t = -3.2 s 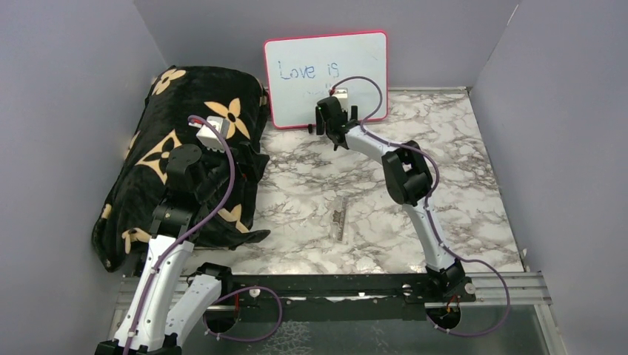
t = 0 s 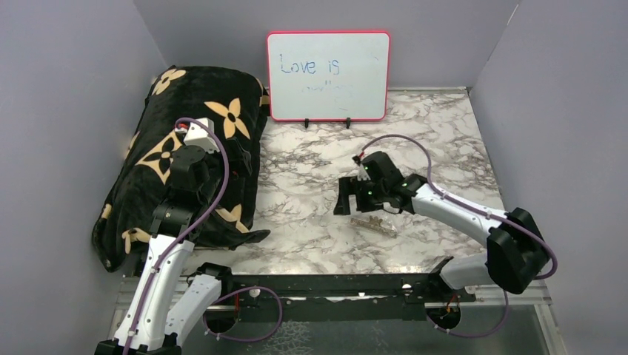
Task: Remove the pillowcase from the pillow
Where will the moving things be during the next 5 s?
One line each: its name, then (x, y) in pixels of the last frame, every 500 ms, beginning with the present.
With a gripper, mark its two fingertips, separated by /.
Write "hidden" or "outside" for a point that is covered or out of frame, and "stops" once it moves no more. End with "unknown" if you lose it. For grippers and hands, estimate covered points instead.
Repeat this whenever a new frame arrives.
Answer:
black pillowcase with tan flowers: (188, 163) (188, 163) (188, 163) (188, 163) (188, 163) (188, 163) (188, 163) (188, 163) (211, 166) (247, 168) (285, 170)
clear plastic strip: (374, 226) (408, 226) (442, 226) (460, 226) hidden hidden hidden (471, 225) hidden hidden (473, 229)
robot's left gripper: (218, 157)/(248, 153) (219, 157)/(249, 153) (218, 157)/(248, 154) (220, 157)/(250, 155) (220, 158)/(250, 155) (219, 159)/(249, 155) (211, 155)/(242, 150) (197, 152)/(230, 145) (203, 153)/(235, 148) (205, 147)/(237, 143) (212, 154)/(243, 150)
robot's right gripper: (335, 211)/(357, 208) (338, 220)/(364, 220) (414, 191)/(436, 207) (405, 195)/(427, 211) (443, 193)/(460, 215) (431, 189)/(447, 210) (306, 199)/(321, 200) (241, 239)/(250, 236) (299, 213)/(299, 213) (386, 164)/(386, 164) (372, 157)/(391, 159)

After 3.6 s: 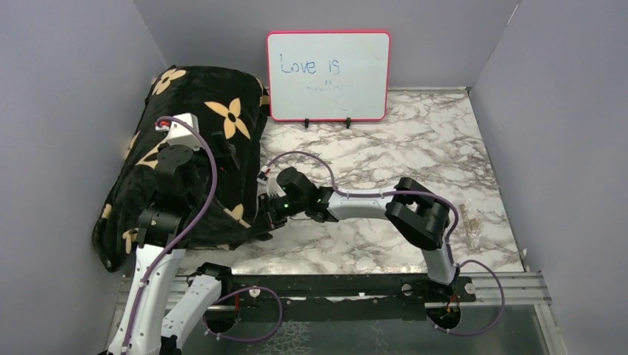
black pillowcase with tan flowers: (188, 163) (220, 167) (258, 169) (290, 171) (289, 168) (297, 166) stops
robot's left gripper: (199, 152)/(232, 146) (204, 152)/(236, 148) (205, 147)/(238, 144) (215, 157)/(245, 152) (214, 180)/(241, 168) (242, 186)/(262, 175) (262, 179)/(262, 179) (252, 184)/(252, 184) (251, 183)/(251, 183) (251, 182)/(251, 182) (255, 178)/(255, 178)
robot's right gripper: (250, 235)/(251, 235) (328, 197)/(328, 197) (404, 153)/(409, 155) (351, 169)/(369, 163) (316, 185)/(329, 177) (334, 179)/(345, 175) (359, 162)/(385, 162) (415, 190)/(438, 207) (441, 195)/(457, 218) (436, 179)/(452, 199) (330, 184)/(348, 164)

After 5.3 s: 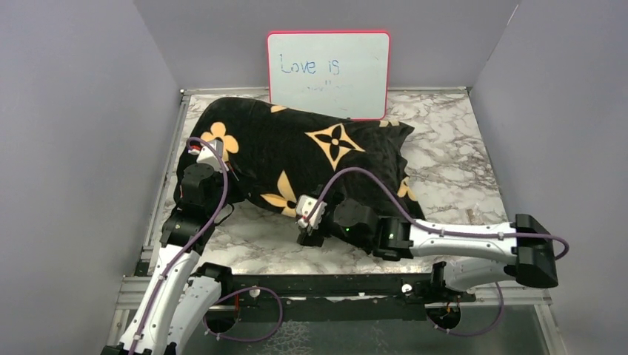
black pillowcase with tan flowers: (298, 168) (297, 164) (304, 173) (310, 182) (317, 179) (318, 178) (319, 177) (305, 180) (287, 181) stops
robot's left gripper: (254, 178)/(254, 178) (251, 174)/(251, 174) (206, 156)/(235, 153) (194, 145)/(227, 144) (237, 160)/(264, 161) (250, 167)/(274, 165) (285, 177)/(291, 176) (288, 194)/(288, 194) (253, 175)/(280, 171) (324, 152)/(350, 159) (367, 161)/(391, 176)
robot's right gripper: (298, 226)/(310, 195) (301, 186)/(304, 182) (304, 176)/(306, 174) (300, 149)/(302, 147) (335, 150)/(352, 141) (377, 144)/(409, 141) (386, 197)/(415, 203) (366, 186)/(393, 182) (369, 149)/(401, 148) (392, 162)/(416, 171) (395, 177)/(417, 190)

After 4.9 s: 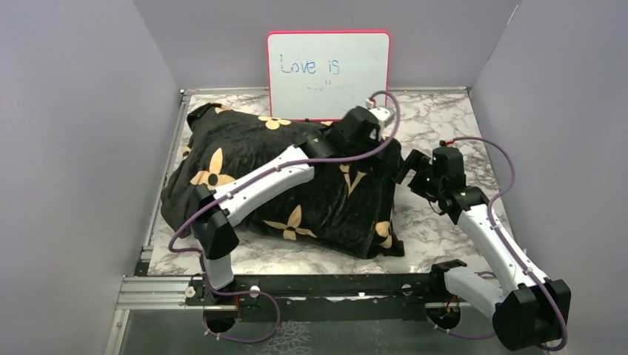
robot's left gripper: (362, 156)/(387, 170) (368, 176)/(370, 177) (363, 175)/(363, 175) (326, 168)/(326, 168) (347, 169)/(364, 180) (339, 172)/(339, 172) (325, 173)/(325, 173) (325, 174)/(325, 174) (305, 162)/(305, 162) (296, 163)/(303, 165) (323, 113)/(346, 124)
robot's right gripper: (393, 174)/(415, 186) (402, 187)/(421, 201) (380, 180)/(392, 187) (380, 188)/(380, 188) (373, 195)/(373, 195) (372, 187)/(387, 194) (371, 180)/(385, 182) (339, 181)/(356, 181) (372, 182)/(372, 182) (375, 190)/(381, 191) (361, 152)/(378, 154)

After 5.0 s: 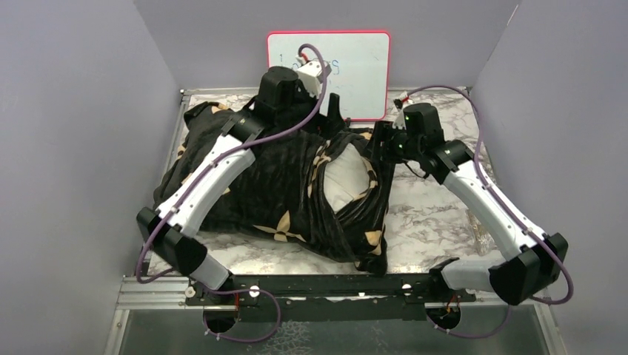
black pillowcase with tan flowers: (277, 183) (281, 183) (297, 183) (297, 183) (297, 183) (297, 183) (297, 182) (289, 182) (268, 171) stops
white pillow: (282, 180) (286, 180) (301, 179) (301, 179) (301, 179) (301, 179) (301, 178) (291, 178) (272, 167) stops
robot's left gripper: (322, 113)/(345, 124) (332, 146)/(334, 148) (324, 140)/(324, 140) (321, 114)/(345, 121) (285, 133)/(313, 134) (326, 170)/(349, 177) (339, 181)/(363, 188) (325, 184)/(325, 184) (292, 167)/(292, 167) (287, 169)/(311, 171) (305, 206)/(327, 209)
robot's right gripper: (361, 153)/(379, 154) (369, 154)/(373, 154) (407, 161)/(408, 161) (408, 143)/(420, 154) (400, 157)/(415, 168) (395, 183)/(410, 194) (385, 190)/(399, 198) (359, 207)/(361, 207) (360, 190)/(367, 191) (348, 204)/(354, 205) (348, 204)/(351, 204)

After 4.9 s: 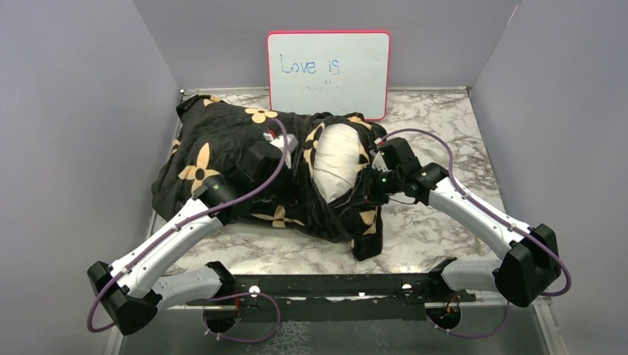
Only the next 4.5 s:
robot's left gripper: (294, 193)/(317, 196) (312, 198)/(327, 196) (298, 197)/(298, 197) (299, 203)/(299, 203) (299, 203)/(299, 203) (280, 204)/(280, 204) (289, 204)/(289, 204) (287, 202)/(287, 202) (276, 203)/(276, 203) (287, 205)/(287, 205)
robot's right gripper: (349, 204)/(351, 204) (349, 203)/(351, 203) (370, 206)/(370, 206) (356, 193)/(372, 196) (371, 198)/(371, 198) (374, 196)/(388, 202) (338, 203)/(357, 208) (345, 202)/(349, 203) (362, 211)/(363, 211) (349, 201)/(363, 205)

